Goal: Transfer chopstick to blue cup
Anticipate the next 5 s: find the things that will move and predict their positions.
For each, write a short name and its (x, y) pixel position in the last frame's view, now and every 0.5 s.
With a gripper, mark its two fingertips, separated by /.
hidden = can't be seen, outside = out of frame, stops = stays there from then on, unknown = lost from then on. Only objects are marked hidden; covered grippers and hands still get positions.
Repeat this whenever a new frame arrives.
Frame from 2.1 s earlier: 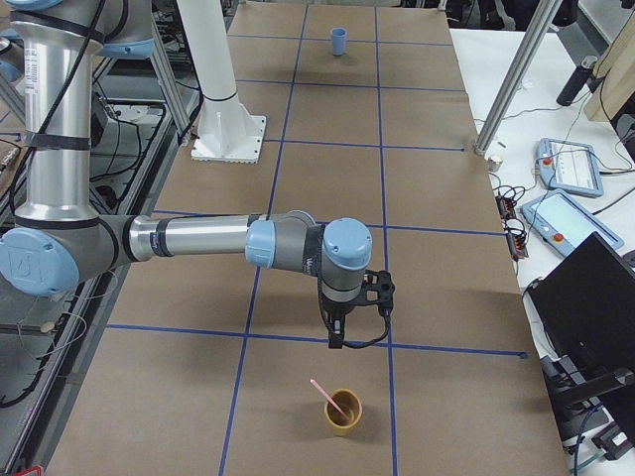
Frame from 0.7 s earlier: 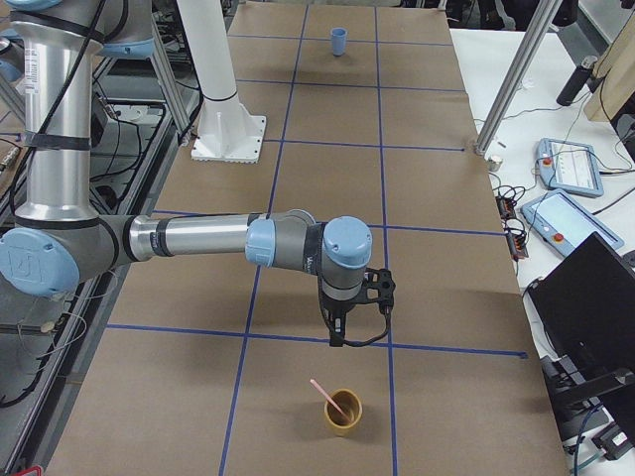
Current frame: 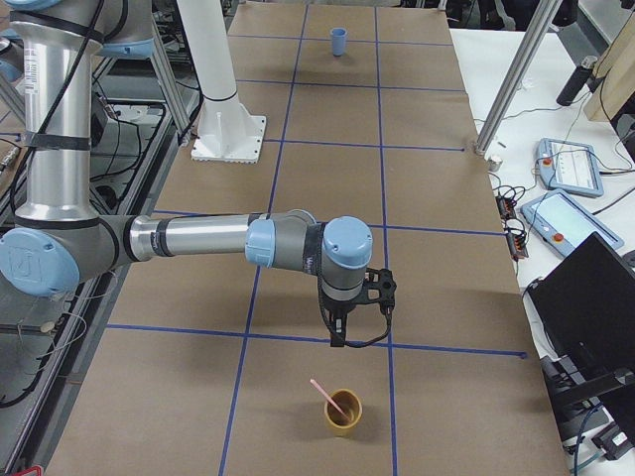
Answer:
blue cup: (338, 42) (338, 42) (338, 42) (338, 42) (338, 42) (338, 42) (338, 42) (345, 41) (352, 41) (358, 61) (363, 94)
robot's left gripper: outside outside/(357, 1) outside/(359, 5) (355, 13)/(354, 21) (347, 23)/(345, 30) (344, 28)/(342, 35) (342, 31)/(340, 38) (341, 36)/(341, 37) (347, 35)/(347, 35) (364, 48)/(364, 49) (360, 86)/(360, 87)

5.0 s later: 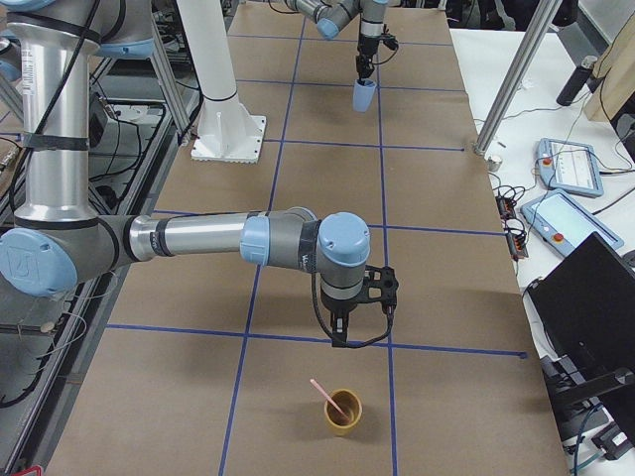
blue cup: (363, 95) (363, 120) (361, 129) (358, 132) stops
robot's left gripper: (360, 87)/(360, 88) (360, 113)/(360, 113) (357, 120)/(357, 121) (354, 123)/(355, 124) (353, 117)/(357, 123) (361, 95)/(368, 105) (362, 92)/(368, 102) stops
robot's right gripper: (340, 303)/(339, 340) (341, 294)/(342, 331) (341, 292)/(342, 330) (342, 292)/(342, 330) (342, 294)/(342, 332) (336, 310)/(339, 348) (330, 345)/(332, 385) (325, 361)/(324, 403) (321, 370)/(318, 409) (315, 377)/(312, 408) (313, 391)/(312, 395)

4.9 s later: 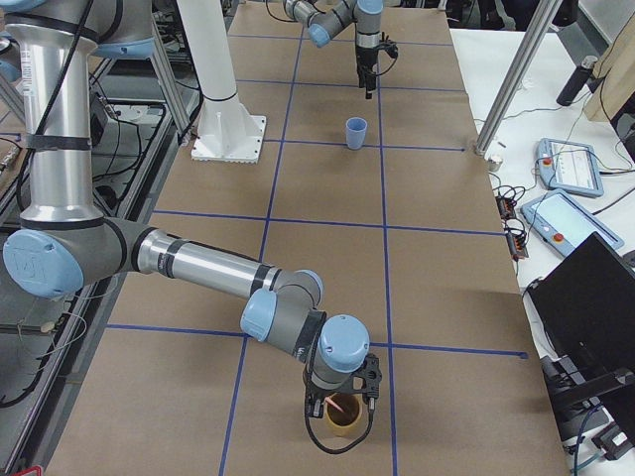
pink chopstick: (330, 401) (331, 390) (332, 380) (333, 370) (363, 306) (394, 239) (425, 172) (410, 130) (389, 99) (372, 96) (356, 94)
yellow-brown cup: (342, 413) (345, 409) (348, 406) stops
robot's left gripper: (362, 89)/(367, 100) (361, 88)/(367, 98) (361, 87)/(367, 97) (361, 87)/(366, 97) (360, 83)/(366, 93) (374, 62)/(376, 72) (391, 33)/(392, 43) (399, 8)/(398, 17) (389, 7)/(386, 15) (383, 10)/(380, 18) (382, 11)/(380, 19)
robot's right gripper: (313, 388)/(312, 398) (318, 388)/(317, 391) (318, 387)/(317, 391) (307, 358)/(306, 362) (305, 325)/(304, 329) (366, 254)/(366, 257) (406, 150)/(405, 152) (393, 105)/(392, 107) (368, 79)/(367, 81) (349, 72)/(348, 74) (339, 80)/(339, 82)

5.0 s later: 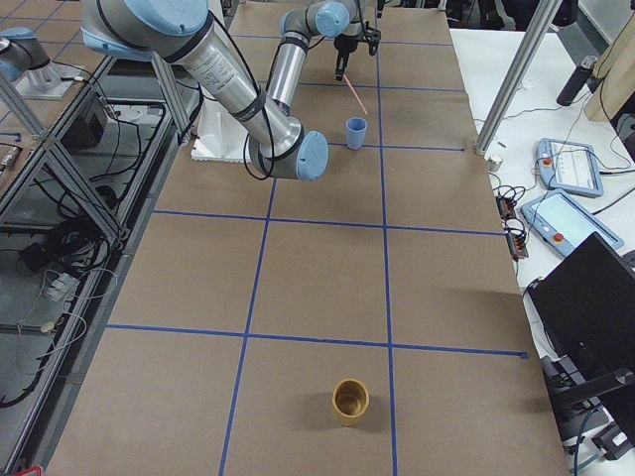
pink chopstick: (355, 94) (352, 103) (350, 112) (348, 116) stops
robot's left gripper: (382, 11)/(380, 19) (382, 11)/(380, 20) (382, 12)/(380, 20) (383, 13)/(380, 21) (383, 13)/(381, 21) (383, 13)/(381, 21) (384, 12)/(381, 21) (385, 11)/(382, 19) (381, 7)/(378, 15) (369, 4)/(366, 12) outside/(365, 1)
robot's right gripper: (339, 81)/(339, 82) (333, 91)/(333, 93) (332, 100)/(332, 101) (336, 107)/(335, 108) (339, 103)/(338, 111) (362, 94)/(357, 112) (387, 125)/(380, 146) (388, 194)/(391, 219) (373, 264)/(386, 293) (360, 302)/(367, 336) (352, 311)/(357, 346)

